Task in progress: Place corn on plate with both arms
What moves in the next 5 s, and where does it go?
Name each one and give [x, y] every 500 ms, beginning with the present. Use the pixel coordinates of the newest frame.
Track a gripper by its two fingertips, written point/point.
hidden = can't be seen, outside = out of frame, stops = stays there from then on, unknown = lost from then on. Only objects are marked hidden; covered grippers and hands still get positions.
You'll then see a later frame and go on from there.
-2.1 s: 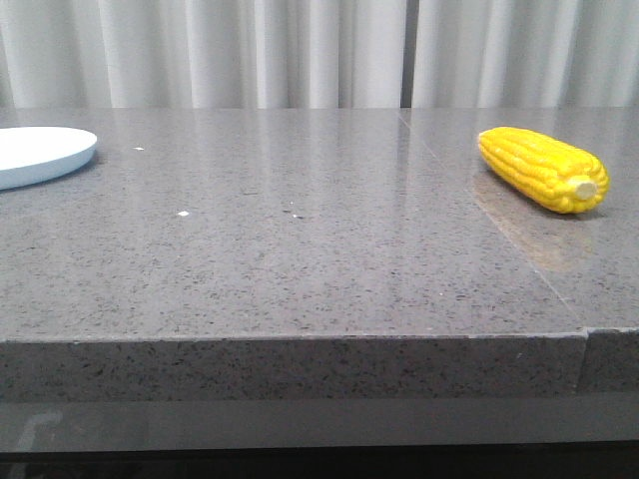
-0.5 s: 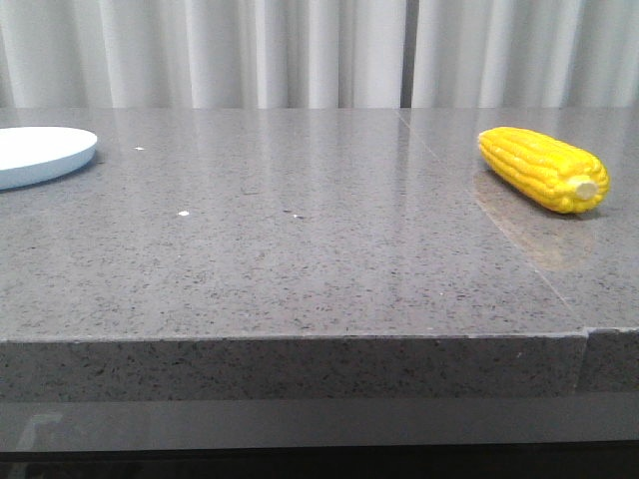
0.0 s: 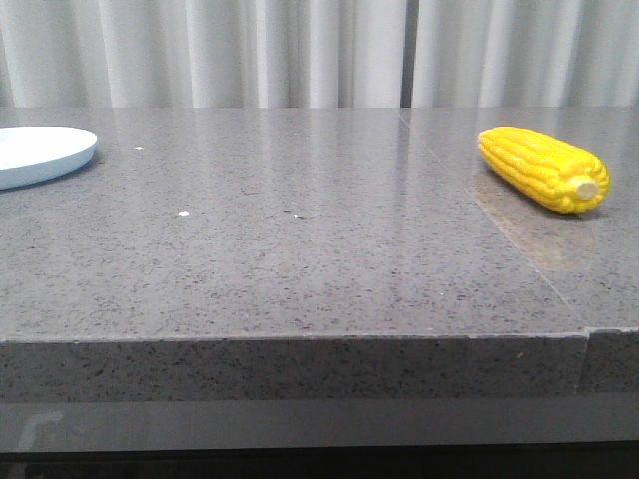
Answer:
light blue plate: [42, 156] [42, 156] [42, 156] [42, 156] [42, 156] [42, 156] [43, 156] [63, 143] [149, 86] [295, 84] [319, 165]
robot's left gripper: outside outside outside outside outside outside outside outside [69, 55]/[71, 55] [212, 50]/[213, 50] [246, 129]/[247, 129]

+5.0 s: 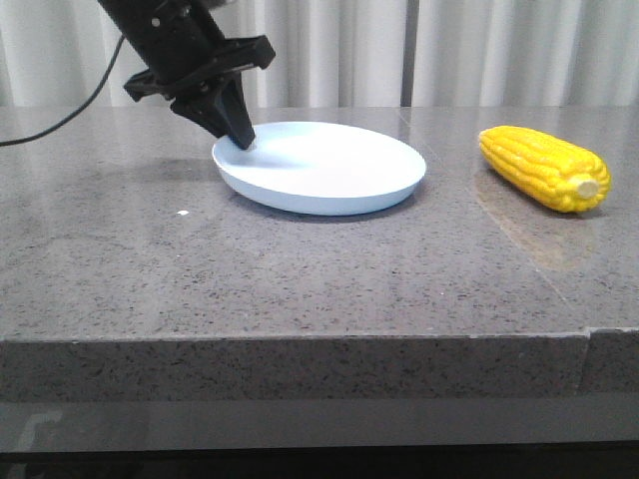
yellow corn cob: [544, 169] [544, 169] [544, 169] [544, 169] [544, 169] [544, 169] [546, 168] [553, 163] [561, 158] [548, 132] [443, 14]
robot's left gripper: [245, 130]/[247, 130] [217, 130]/[251, 123] outside outside outside outside stops
robot's right gripper: outside outside outside outside outside outside outside [560, 81]/outside [502, 154]/[566, 156] [522, 129]/[565, 131] outside

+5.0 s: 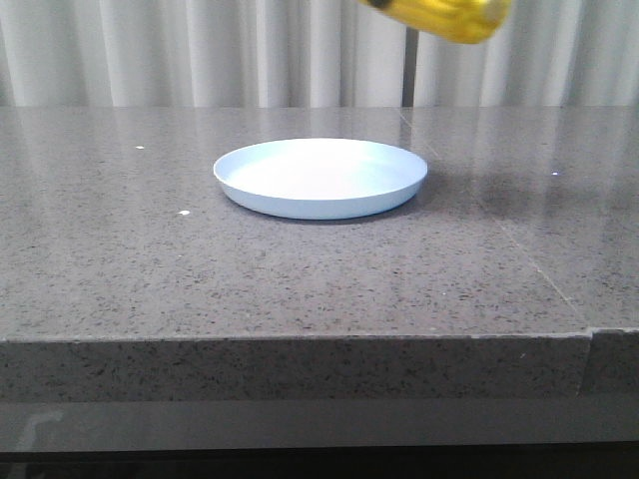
yellow corn cob: [439, 10] [344, 115] [326, 155] [323, 161] stops
robot's right gripper: outside [292, 97]/[334, 103] [291, 97]/[353, 102] outside outside outside outside stops

